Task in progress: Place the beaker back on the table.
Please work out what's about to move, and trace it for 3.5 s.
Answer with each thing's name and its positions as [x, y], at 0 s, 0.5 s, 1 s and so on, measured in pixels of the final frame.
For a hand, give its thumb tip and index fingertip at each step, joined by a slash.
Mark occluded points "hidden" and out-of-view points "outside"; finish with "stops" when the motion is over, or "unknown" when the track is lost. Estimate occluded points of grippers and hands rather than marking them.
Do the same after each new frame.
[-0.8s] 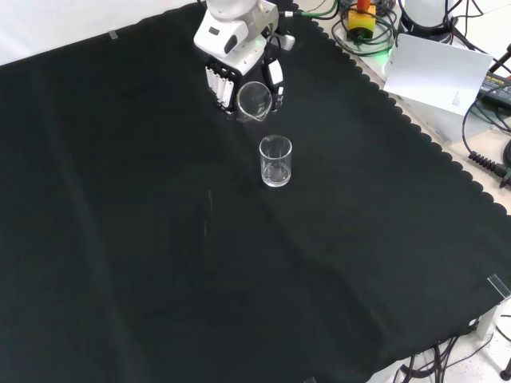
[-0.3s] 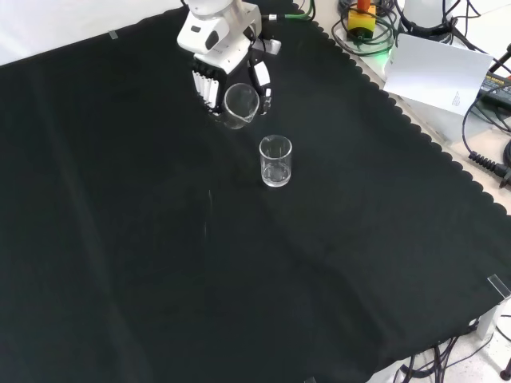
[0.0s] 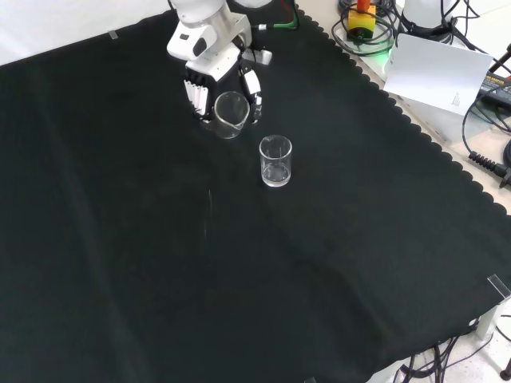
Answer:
clear glass beaker with spout: [230, 115] [210, 132] [200, 148] [198, 152] [195, 156] [187, 158] stops
white five-fingered robot hand: [254, 121]/[208, 125] [233, 140]/[188, 141] [224, 153]/[179, 154] [220, 158]/[177, 158] [217, 162]/[175, 163] [209, 160]/[165, 165] [210, 152]/[161, 157] [216, 131]/[160, 133]

